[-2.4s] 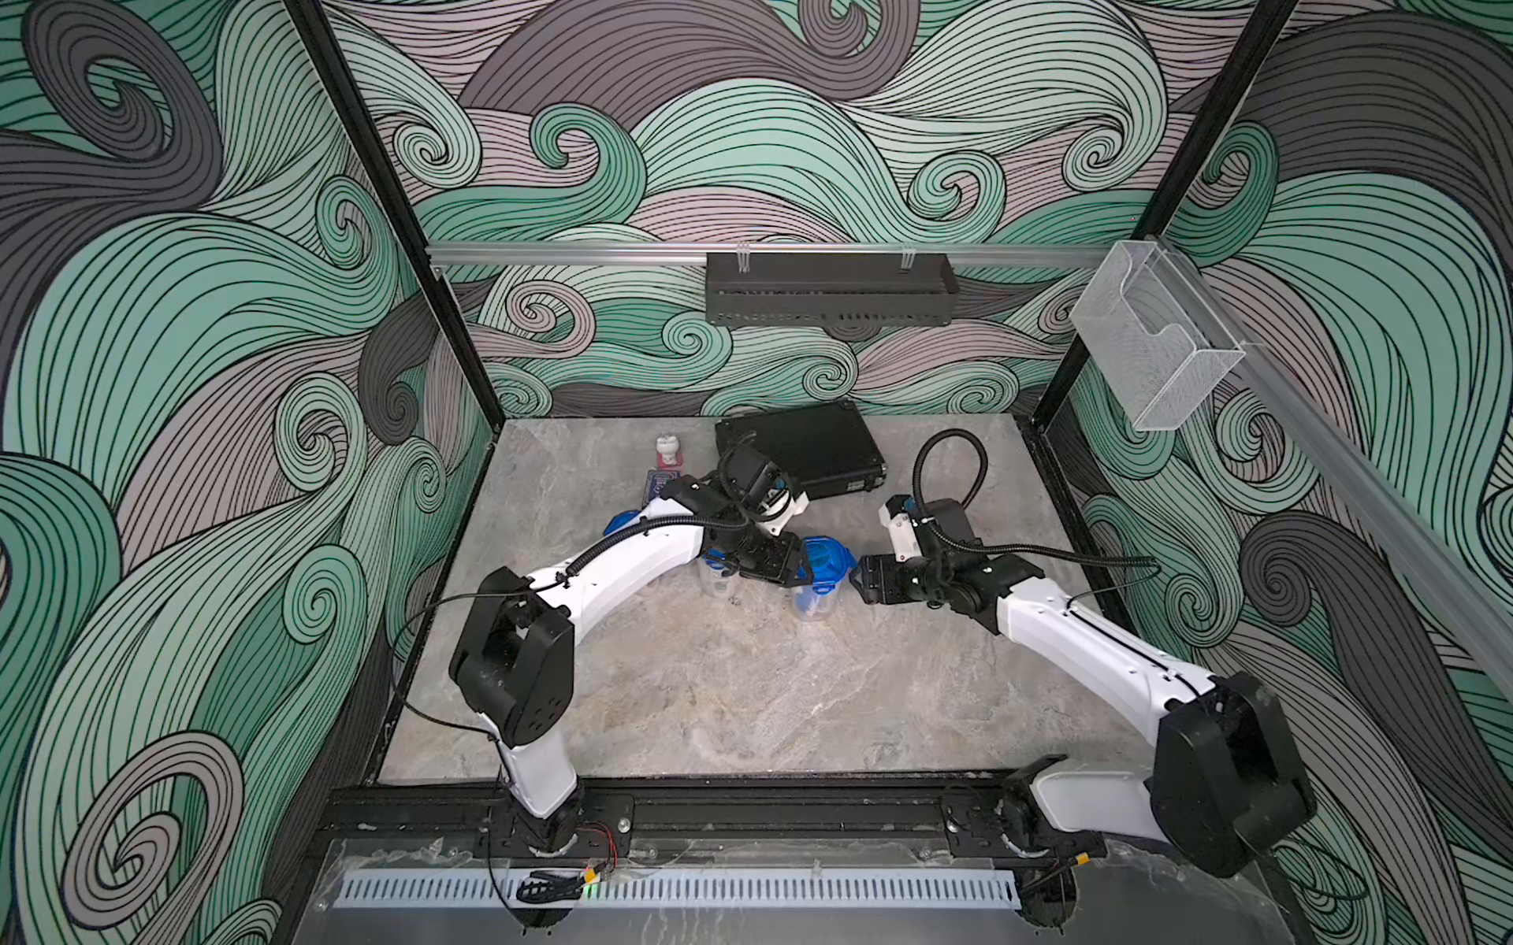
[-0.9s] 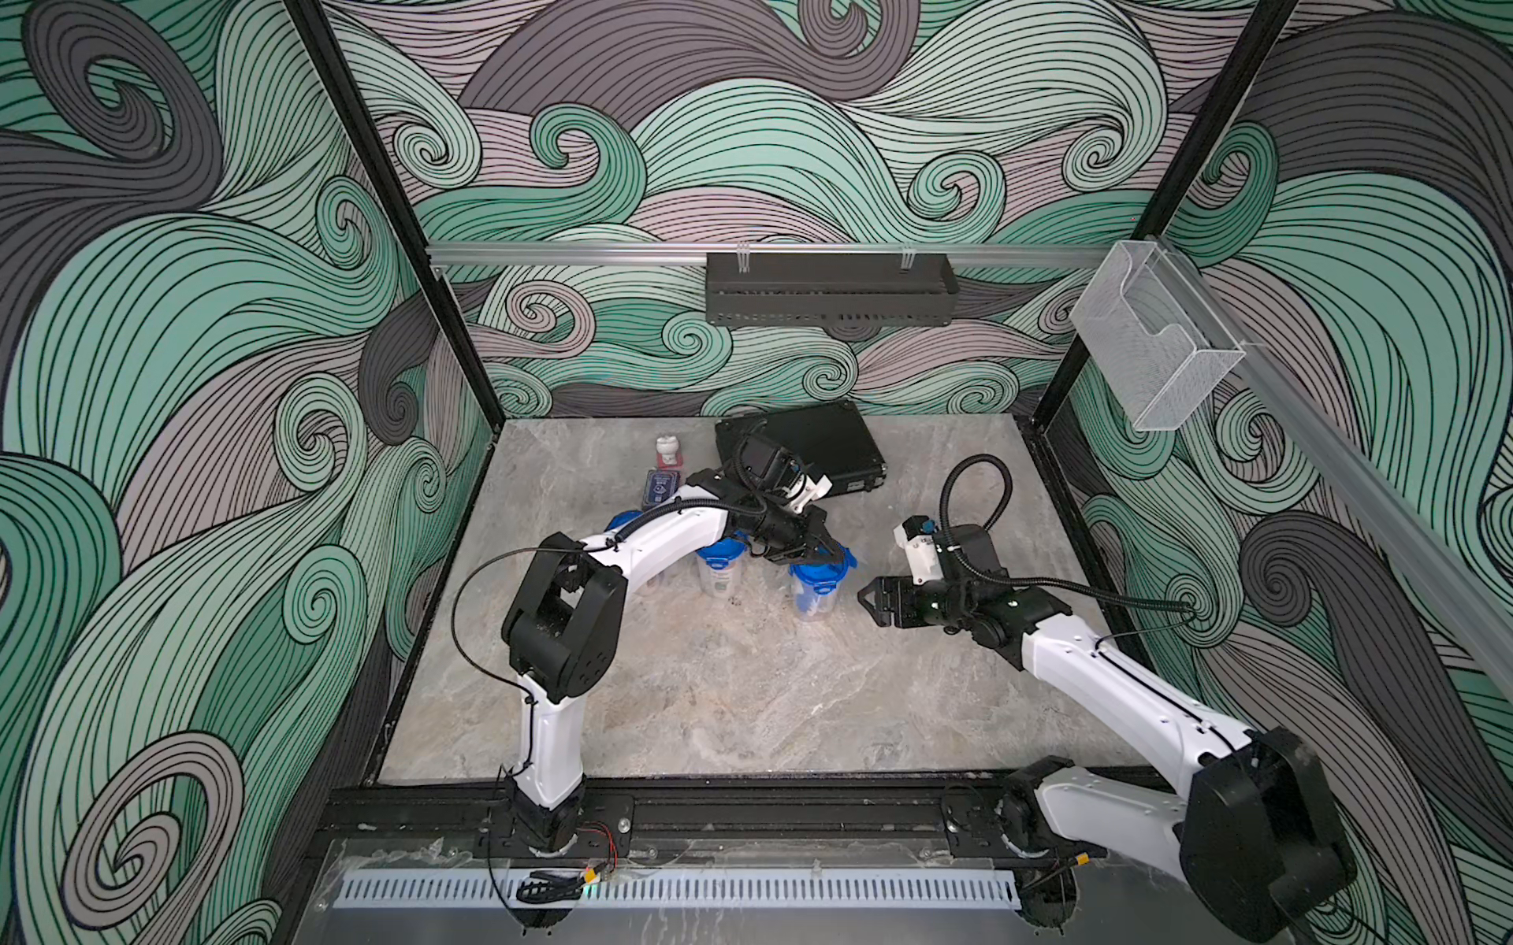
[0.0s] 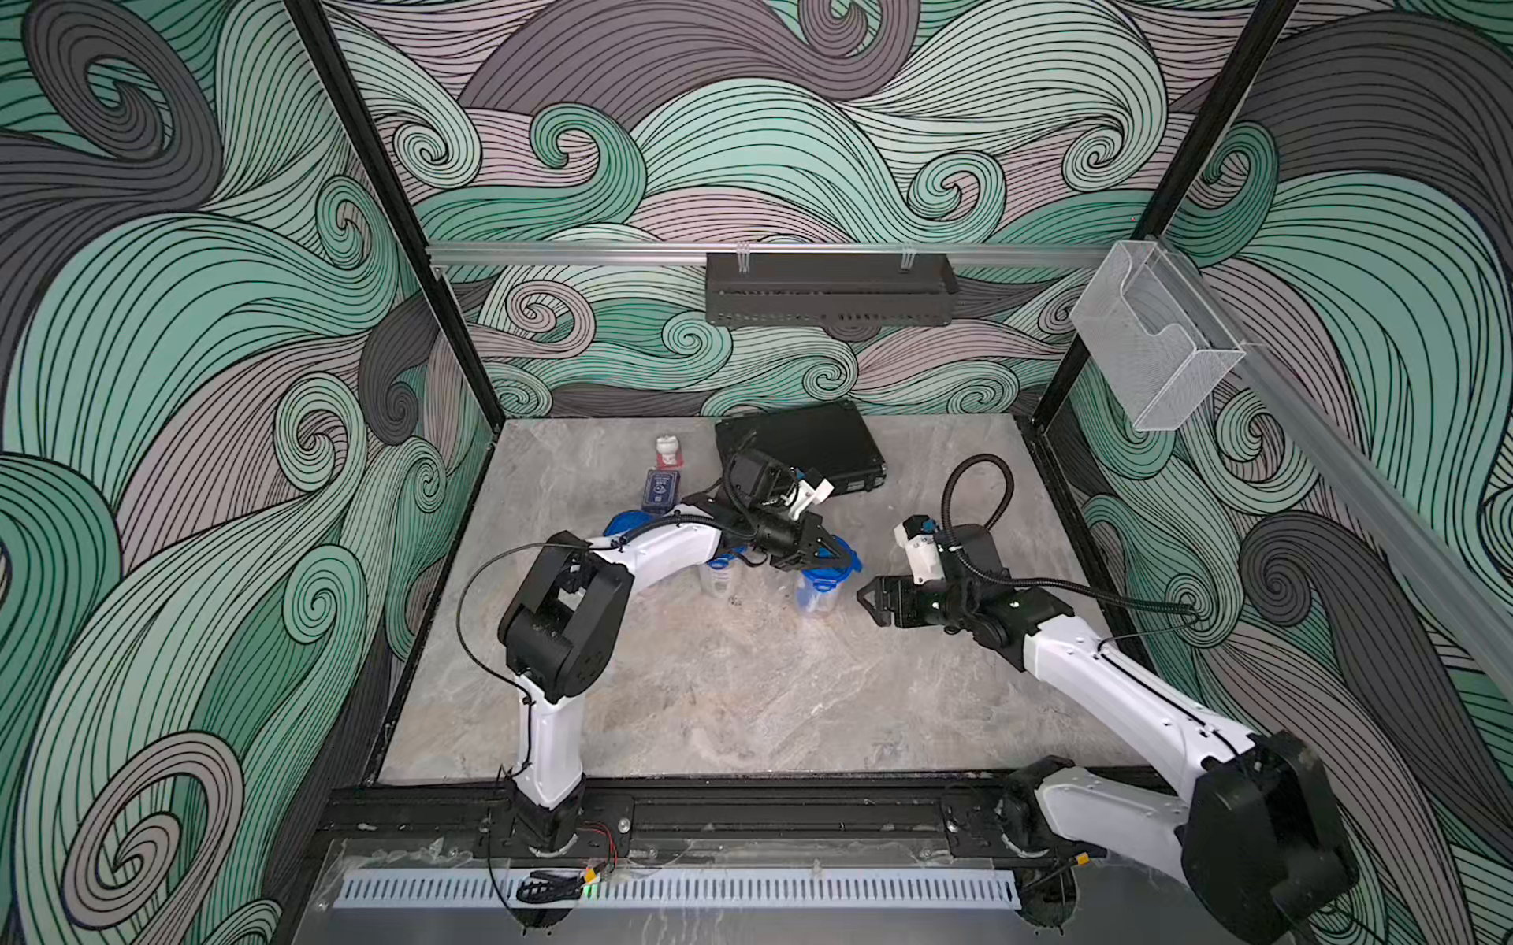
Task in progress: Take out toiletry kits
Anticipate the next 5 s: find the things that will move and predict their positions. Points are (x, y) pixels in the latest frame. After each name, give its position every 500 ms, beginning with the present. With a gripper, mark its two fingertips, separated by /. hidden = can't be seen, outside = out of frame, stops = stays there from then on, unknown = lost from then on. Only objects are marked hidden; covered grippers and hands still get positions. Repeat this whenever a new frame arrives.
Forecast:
robot's right gripper: (858, 596)/(899, 593) (857, 590)/(896, 587) (820, 610)/(842, 602) (798, 605)/(818, 594) (800, 593)/(820, 585) (801, 589)/(818, 583) (804, 592)/(819, 584) (802, 596)/(814, 587) (798, 595)/(795, 572) (816, 605)/(827, 570) (829, 594)/(847, 568)

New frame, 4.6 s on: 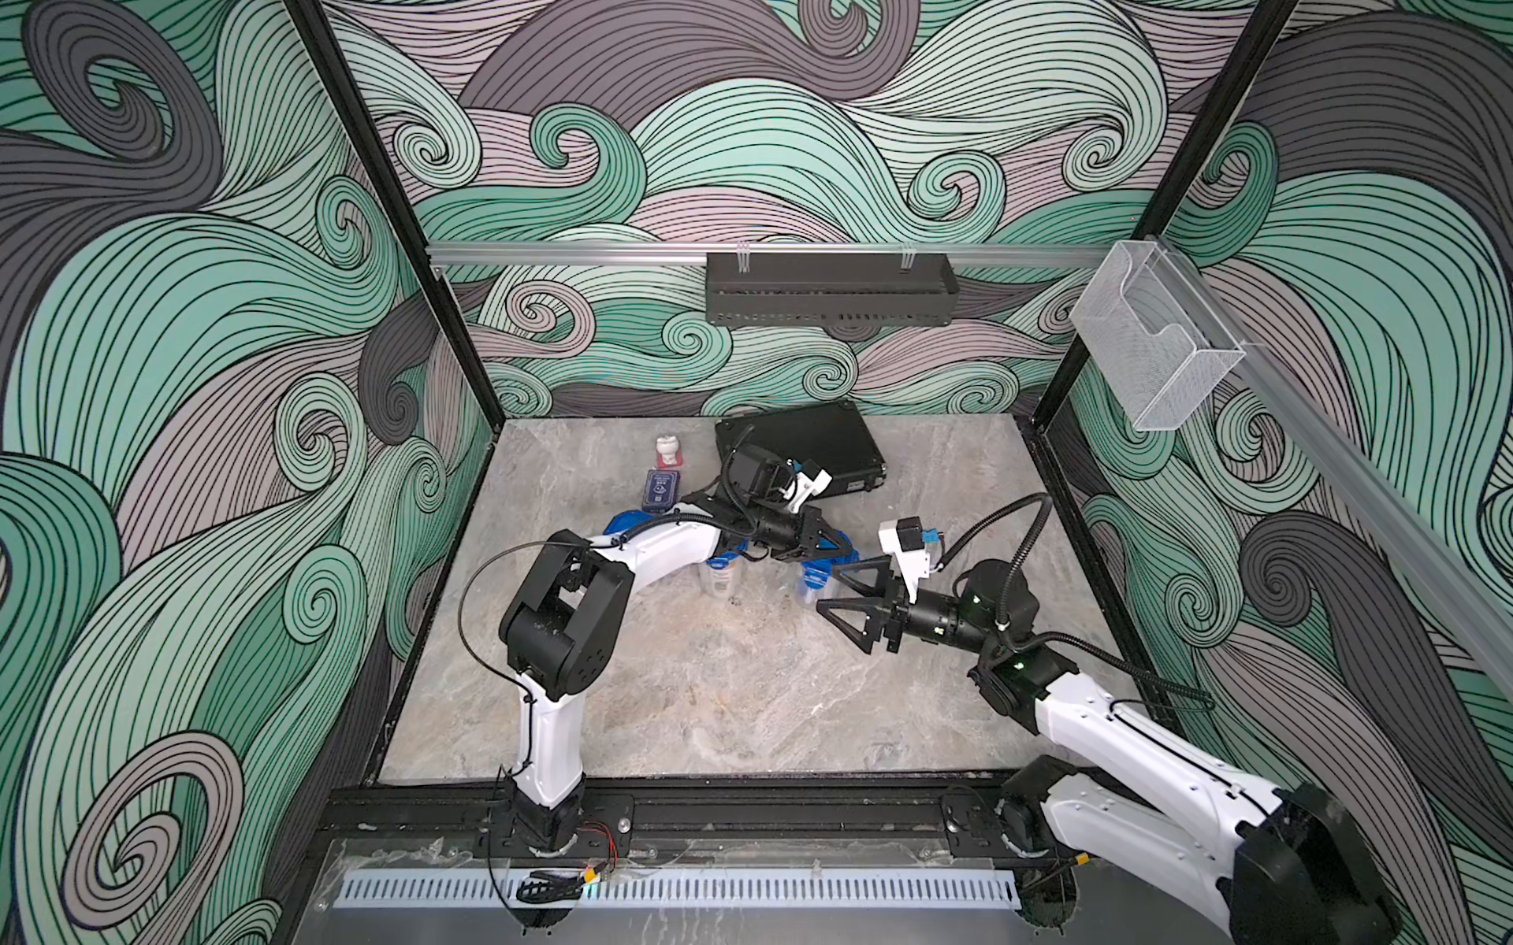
clear plastic container: (818, 579) (814, 577) (812, 574) (811, 572) (820, 566) (837, 556) (839, 555) (839, 555) (843, 567) (845, 585) (846, 590)
blue clip lid: (825, 555) (819, 553) (817, 550) (817, 548) (828, 542) (845, 532) (846, 529) (846, 529) (850, 542) (852, 561) (853, 565)
robot's left gripper: (843, 553)/(846, 552) (831, 541)/(849, 537) (809, 490)/(829, 486) (804, 516)/(820, 512) (795, 533)/(811, 529) (800, 546)/(816, 542) (787, 526)/(804, 523) (813, 499)/(827, 497) (809, 540)/(823, 538) (811, 571)/(828, 570) (803, 575)/(821, 574)
robot's right gripper: (817, 604)/(830, 571) (832, 592)/(851, 568) (839, 598)/(860, 588) (822, 608)/(844, 603) (836, 576)/(858, 576) (847, 567)/(871, 568) (865, 570)/(892, 570) (870, 558)/(894, 561) (862, 541)/(886, 545) (856, 534)/(879, 539) (885, 536)/(914, 546)

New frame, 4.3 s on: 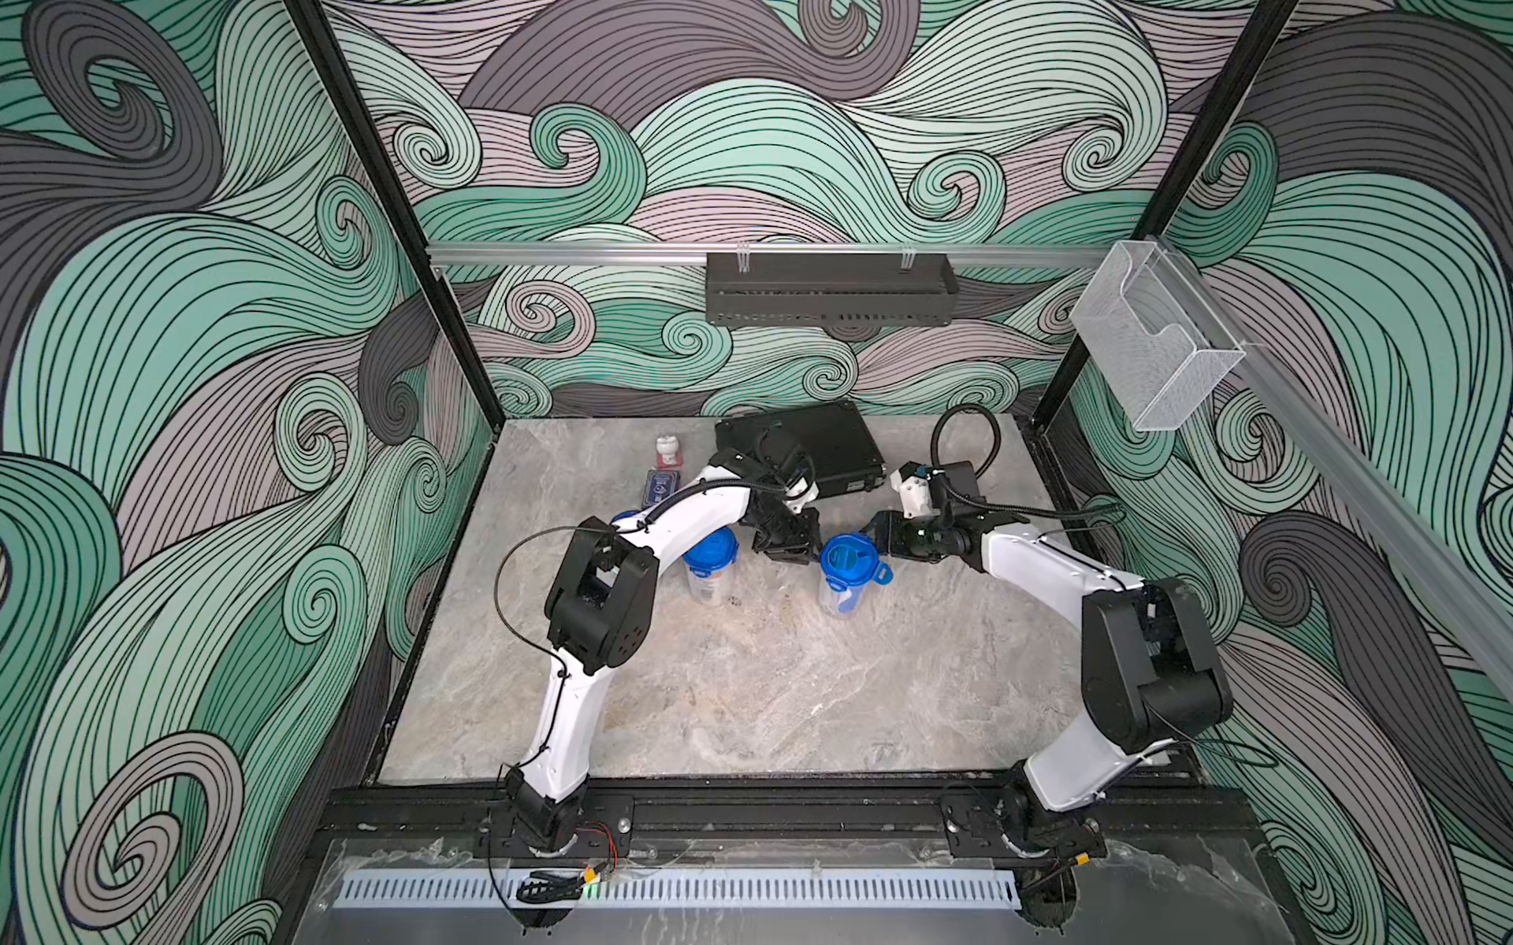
robot's left gripper: (810, 561)/(826, 559) (809, 575)/(826, 573) (797, 568)/(816, 567) (791, 566)/(808, 566) (787, 579)/(803, 579) (786, 578)/(802, 579) (794, 566)/(809, 567) (857, 550)/(866, 548) (864, 562)/(872, 560) (866, 570)/(873, 568) (862, 574)/(867, 572)
robot's right gripper: (859, 536)/(882, 540) (868, 531)/(892, 538) (903, 547)/(934, 558) (880, 560)/(906, 570) (852, 550)/(875, 559) (829, 543)/(848, 551) (851, 531)/(876, 542) (897, 542)/(926, 556) (904, 544)/(934, 558) stops

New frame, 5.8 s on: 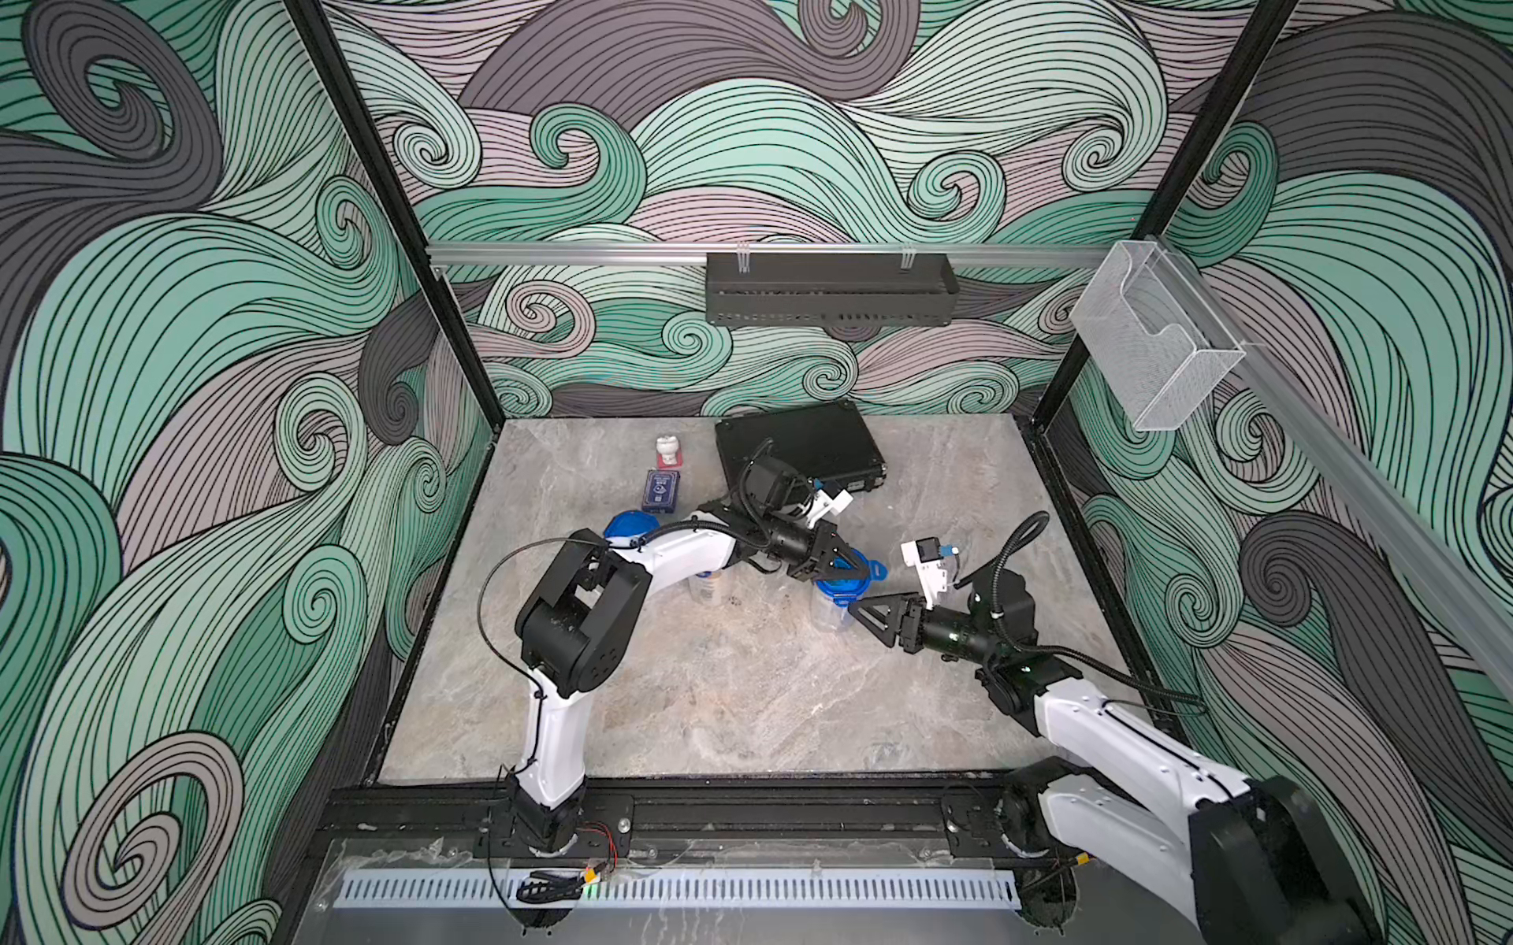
robot's left gripper: (860, 574)/(862, 573) (860, 574)/(862, 574) (860, 575)/(862, 574) (860, 577)/(861, 576) (861, 577)/(862, 576) (864, 574)/(865, 574) (865, 571)/(867, 570) (850, 555)/(867, 552) (792, 525)/(813, 521) (753, 560)/(777, 559) (746, 561)/(769, 561)
robot's right gripper: (848, 607)/(861, 604) (832, 613)/(845, 607) (828, 617)/(840, 608) (827, 619)/(838, 609) (823, 622)/(834, 613) (813, 630)/(815, 619) (827, 651)/(826, 610) (834, 635)/(847, 603) (882, 572)/(911, 576) (864, 577)/(886, 588) (860, 558)/(869, 565)

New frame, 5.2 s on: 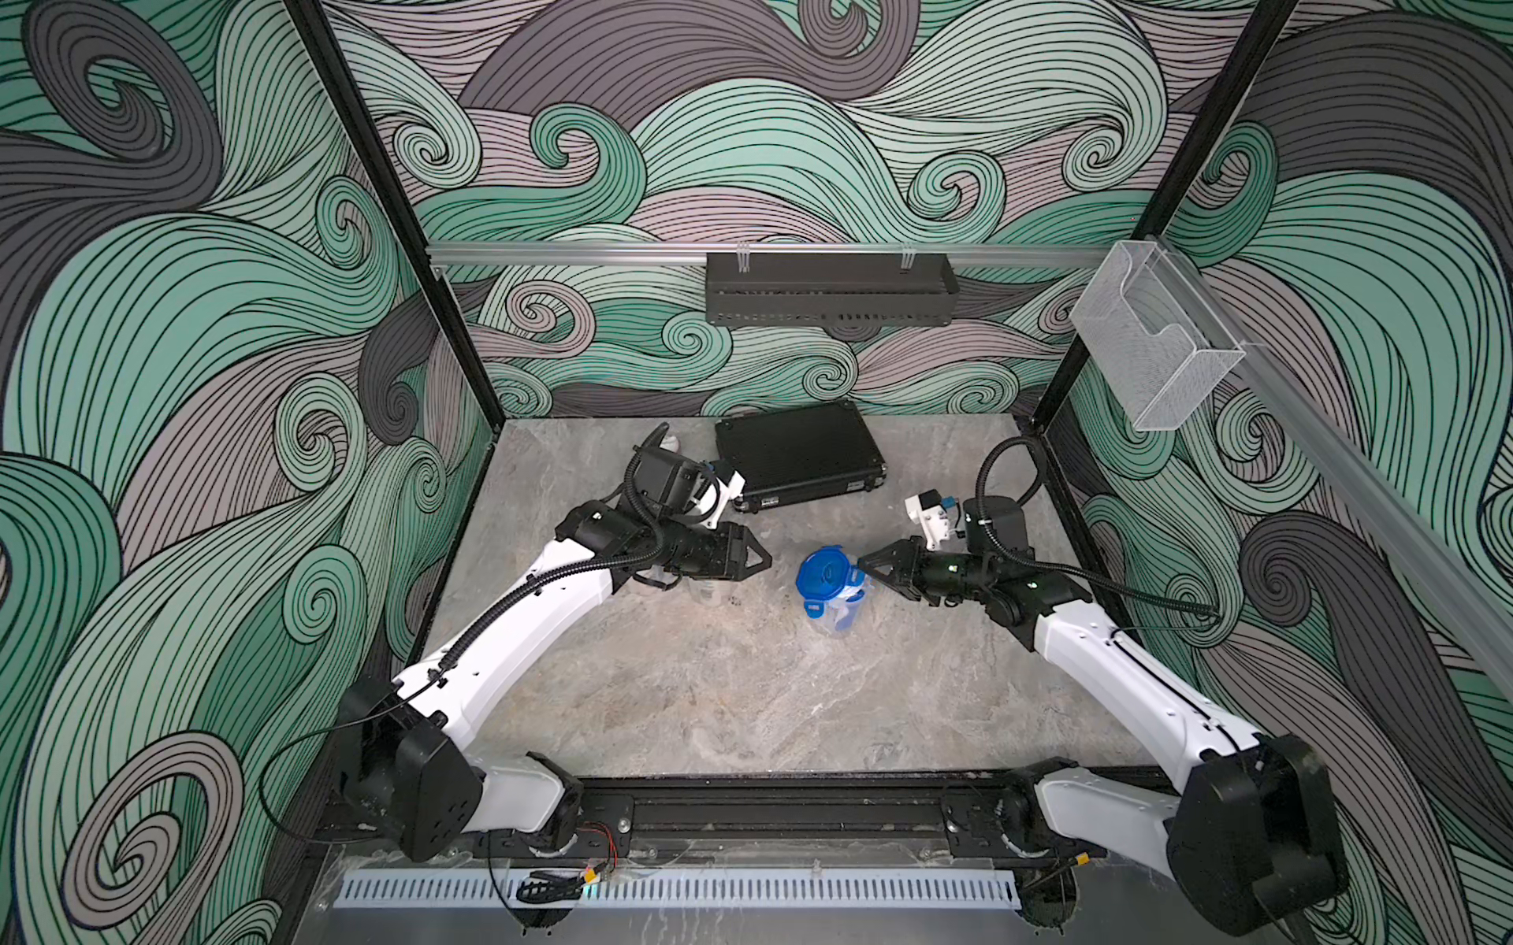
clear plastic container: (837, 598) (837, 595) (838, 593) (839, 588) (837, 587) (836, 583) (834, 572) (843, 557) (897, 615) hidden hidden
blue clip lid: (825, 576) (756, 616) (749, 628) stops
small round green soap: hidden (837, 574) (837, 573) (837, 572) (836, 571) (835, 566) (833, 552) (823, 515) (801, 525) stops
robot's left gripper: (745, 561)/(768, 561) (737, 568)/(761, 567) (694, 579)/(724, 582) (685, 593)/(716, 597) (684, 597)/(715, 602) stops
robot's right gripper: (857, 562)/(863, 567) (854, 554)/(862, 559) (843, 595)/(883, 576) (833, 622)/(871, 588) (816, 618)/(853, 583) (811, 603)/(840, 575) (812, 603)/(837, 578) (823, 571)/(852, 553) (871, 635)/(902, 611) (897, 624)/(910, 585) (923, 593)/(915, 552)

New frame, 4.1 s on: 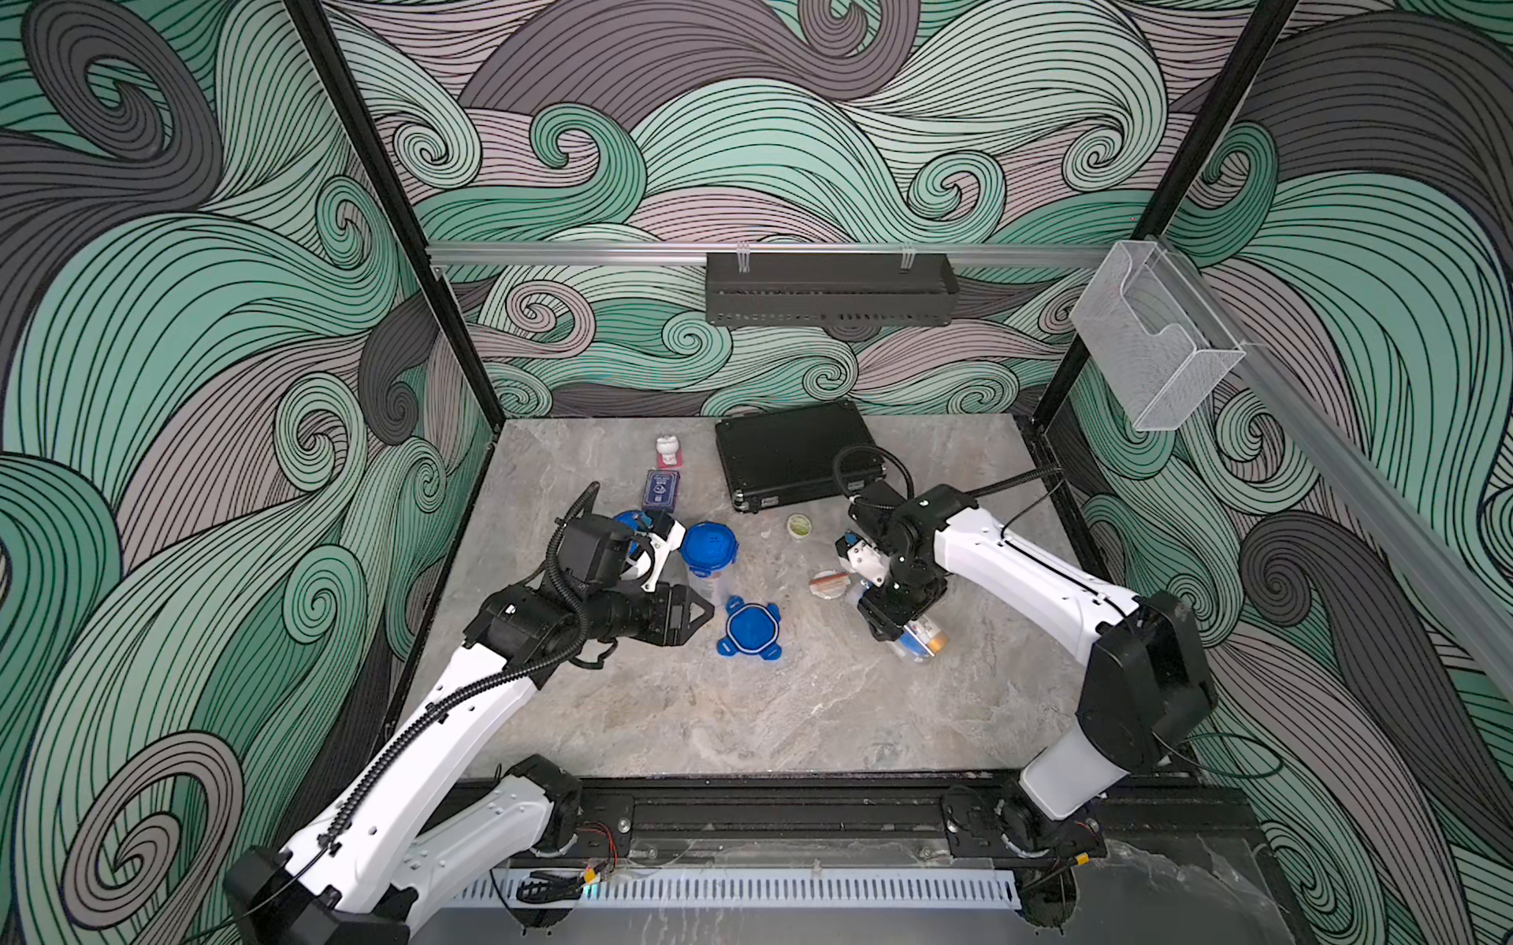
clear plastic container: (908, 626) hidden hidden hidden hidden hidden (911, 547) stops
white bottle with orange cap: (917, 636) hidden hidden hidden hidden hidden hidden (901, 555) stops
robot's right gripper: (879, 636)/(908, 610) (902, 618)/(910, 577) (928, 591)/(916, 551) (916, 577)/(898, 539) (914, 575)/(890, 535) (912, 572)/(884, 526) (899, 571)/(896, 517) (916, 525)/(975, 544) (916, 503)/(949, 550) (912, 519)/(944, 560) (914, 534)/(940, 564)

